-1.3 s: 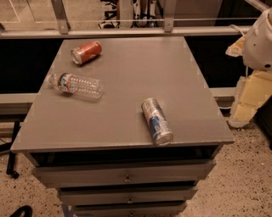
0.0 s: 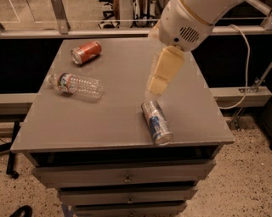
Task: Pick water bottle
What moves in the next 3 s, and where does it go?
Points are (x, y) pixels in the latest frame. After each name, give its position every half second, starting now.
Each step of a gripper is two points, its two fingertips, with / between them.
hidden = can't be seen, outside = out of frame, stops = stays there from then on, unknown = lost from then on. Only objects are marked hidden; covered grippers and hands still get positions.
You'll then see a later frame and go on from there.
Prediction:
robot gripper: (152, 97)/(150, 36) (128, 98)/(134, 43) (103, 99)/(117, 51) (80, 100)/(99, 58) (64, 101)/(83, 65) (58, 101)/(74, 72) (62, 97)/(71, 80)

